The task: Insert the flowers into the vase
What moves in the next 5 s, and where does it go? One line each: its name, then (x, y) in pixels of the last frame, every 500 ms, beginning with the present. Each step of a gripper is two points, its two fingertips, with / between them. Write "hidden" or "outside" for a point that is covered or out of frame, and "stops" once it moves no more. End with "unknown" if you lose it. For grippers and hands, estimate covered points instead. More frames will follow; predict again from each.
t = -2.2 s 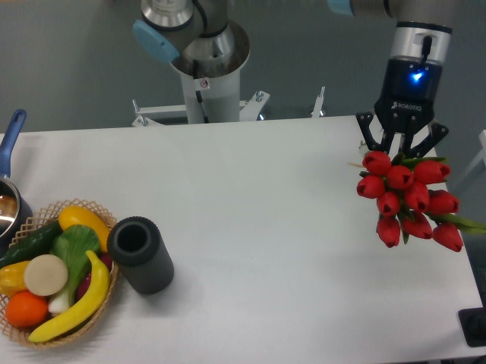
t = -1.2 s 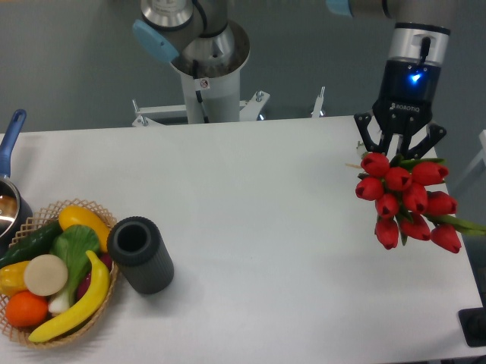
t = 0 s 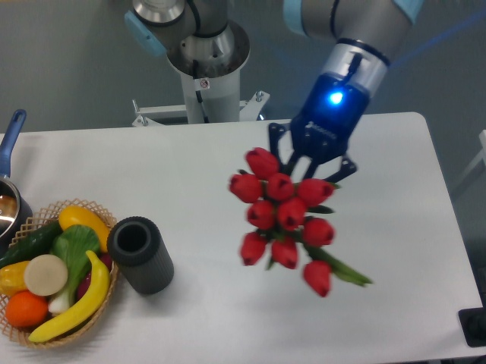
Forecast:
red tulip bouquet: (287, 215) (205, 198) (130, 188) (84, 178) (81, 186) (88, 205) (93, 213) (98, 216) (100, 215) (103, 214) (110, 220)
gripper: (285, 209)/(275, 204) (221, 199)/(212, 192) (146, 200)/(139, 191) (99, 190)/(94, 180) (97, 204)/(92, 195) (101, 216)/(97, 207) (105, 223)/(101, 214) (108, 228)/(105, 219) (112, 226)/(109, 218) (112, 224)/(108, 216) (120, 233)/(116, 224)

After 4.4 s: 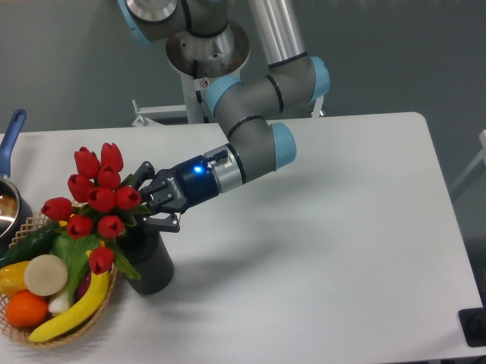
red tulip bouquet: (101, 212) (109, 219) (116, 225) (122, 230) stops
gripper: (111, 223)/(108, 214) (118, 232)/(114, 223) (128, 239)/(124, 230) (130, 240)/(125, 230) (137, 248)/(124, 220) (148, 251)/(128, 211) (194, 236)/(168, 200) (268, 240)/(234, 209) (333, 216)/(288, 194) (355, 180)/(308, 162) (340, 147)/(297, 122)

